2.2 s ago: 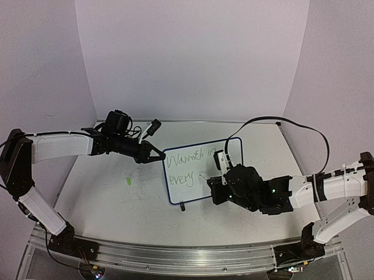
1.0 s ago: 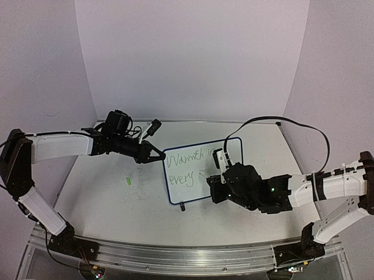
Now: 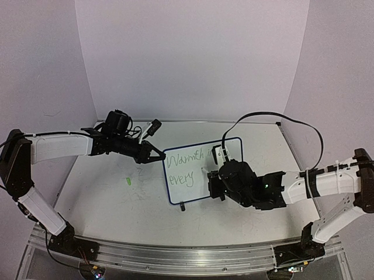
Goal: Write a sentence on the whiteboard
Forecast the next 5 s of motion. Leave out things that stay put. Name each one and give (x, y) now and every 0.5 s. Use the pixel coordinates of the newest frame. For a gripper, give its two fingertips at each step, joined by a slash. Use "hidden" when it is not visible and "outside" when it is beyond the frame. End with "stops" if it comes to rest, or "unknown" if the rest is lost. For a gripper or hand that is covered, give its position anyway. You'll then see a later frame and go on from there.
white marker pen: (209, 174) (208, 172) (208, 179) (209, 187) (209, 185) (209, 181) (210, 182) (210, 185) (214, 180) stops
robot's right gripper: (209, 175)/(210, 175) (208, 173)/(210, 172) (209, 179)/(210, 179) (210, 186)/(212, 186) (210, 183)/(211, 183) (210, 180)/(211, 180) (211, 181)/(212, 181) (211, 185)/(213, 185) (214, 179)/(215, 179) stops

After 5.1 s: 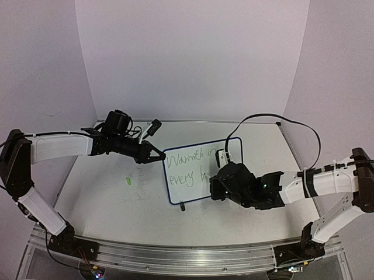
robot's right gripper: (211, 180)/(213, 180) (212, 181)/(213, 181) (213, 184)/(214, 184) (214, 178)/(216, 178) (214, 178)/(216, 178) (216, 184)/(218, 184) (219, 179)/(220, 179) (218, 176)/(219, 176) (216, 180)/(217, 180) (218, 182)/(220, 182) (218, 176)/(220, 176)

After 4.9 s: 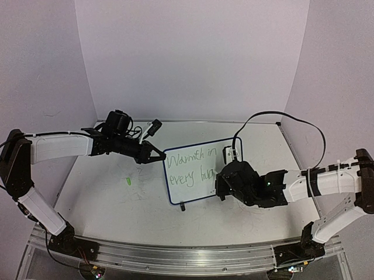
white marker pen: (217, 176) (217, 180) (214, 191) (219, 187) (224, 184) (236, 175) (230, 167) (227, 163) (227, 162) (223, 165) (198, 159)
green marker cap: (129, 181) (129, 181) (129, 181) (129, 181) (129, 181) (129, 181) (129, 181) hidden hidden hidden (137, 137)
robot's left gripper: (164, 157)/(165, 157) (164, 157)/(165, 157) (164, 157)/(165, 157) (164, 157)/(165, 157) (164, 157)/(165, 157) (161, 155)/(164, 158) (130, 142)/(141, 142) (116, 180)/(130, 178) (124, 183)/(131, 183) (129, 176)/(130, 176) (140, 141)/(140, 141)
robot's right gripper: (218, 176)/(220, 176) (218, 182)/(220, 181) (215, 191)/(217, 191) (219, 188)/(220, 188) (223, 186)/(225, 185) (236, 175)/(238, 175) (232, 164)/(233, 163) (223, 166)/(225, 165) (226, 164)/(227, 163) (225, 164)/(227, 163) (194, 162)/(195, 161)

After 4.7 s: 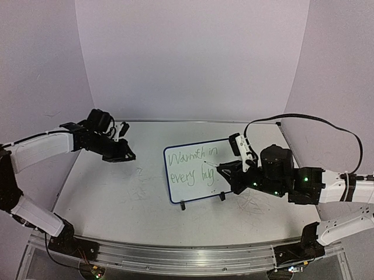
white marker pen: (220, 167) (183, 153) (171, 146) (167, 146) (165, 144) (179, 141) (204, 136) (229, 131) (244, 139) (252, 158) (260, 176)
green marker cap: hidden (137, 137) (137, 139) (138, 138) (138, 137) (156, 133) (186, 128) (216, 123) (234, 131) (245, 148) (256, 166)
robot's left gripper: (133, 158)/(134, 158) (137, 137)/(136, 137) (137, 138)/(136, 138) (137, 137)/(136, 138) (137, 136)/(136, 136) (139, 130)/(139, 130) (141, 120)/(140, 120) (150, 122)/(152, 125) (125, 115)/(141, 117) (129, 124)/(144, 127) (118, 116)/(136, 122)
robot's right gripper: (218, 168)/(219, 168) (184, 155)/(185, 154) (171, 148)/(172, 146) (167, 149)/(167, 148) (165, 147)/(165, 146) (155, 140)/(155, 139) (147, 126)/(148, 125) (168, 129)/(169, 128) (276, 150)/(277, 151) (267, 177)/(268, 178) (274, 163)/(282, 167)

